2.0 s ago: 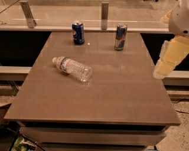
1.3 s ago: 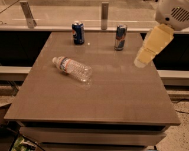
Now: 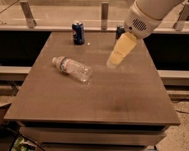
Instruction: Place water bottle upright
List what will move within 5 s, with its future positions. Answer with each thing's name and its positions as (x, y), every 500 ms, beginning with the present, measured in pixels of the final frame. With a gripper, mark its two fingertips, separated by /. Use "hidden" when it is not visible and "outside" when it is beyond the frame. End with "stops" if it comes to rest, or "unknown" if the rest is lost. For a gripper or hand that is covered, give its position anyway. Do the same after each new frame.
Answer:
robot gripper with yellow fingers: (110, 66)/(129, 22) (101, 65)/(119, 21) (92, 63)/(109, 21) (87, 70)/(104, 29) (81, 74)/(99, 36) (75, 77)/(95, 42) (71, 79)/(91, 47) (66, 81)/(88, 50) (61, 82)/(84, 52) (59, 83)/(83, 53) (62, 81)/(87, 52)

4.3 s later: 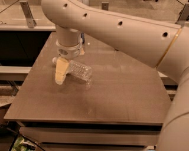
clear plastic water bottle: (74, 69) (74, 69) (74, 69) (74, 68) (74, 67) (75, 65) (75, 65) (75, 65) (76, 61) (77, 55) (77, 48)
robot gripper with yellow fingers: (59, 83)/(82, 53) (61, 82)/(85, 53) (63, 81)/(89, 52) (65, 79)/(87, 54) (72, 75)/(82, 61) (73, 74)/(81, 63) (74, 73)/(81, 63) (74, 73)/(81, 62) (76, 70)/(82, 59) (76, 64)/(83, 53) (77, 58)/(84, 47)

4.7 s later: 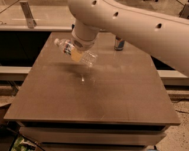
clear plastic water bottle: (77, 53) (77, 46) (79, 44) (80, 42) (81, 40) (79, 38) (80, 36) (79, 35) (79, 36) (77, 38) (76, 41)
robot gripper with yellow fingers: (76, 62)/(83, 50) (77, 56)/(84, 45) (77, 53)/(86, 42) (78, 52)/(87, 41) (77, 50)/(87, 39) (75, 47)/(85, 35) (75, 45)/(85, 33) (75, 44)/(84, 32) (74, 45)/(84, 33) (73, 47)/(83, 36) (72, 49)/(82, 40)

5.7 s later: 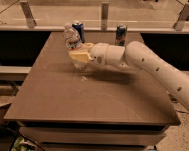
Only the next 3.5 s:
clear plastic water bottle: (75, 47) (71, 52) (69, 54) (72, 55) stops
robot gripper with yellow fingers: (70, 54)/(81, 45) (65, 60)/(77, 50) (64, 62)/(76, 52) (66, 63)/(78, 54) (67, 63)/(79, 54) (67, 63)/(78, 54) (65, 70)/(81, 51) (63, 77)/(83, 49)

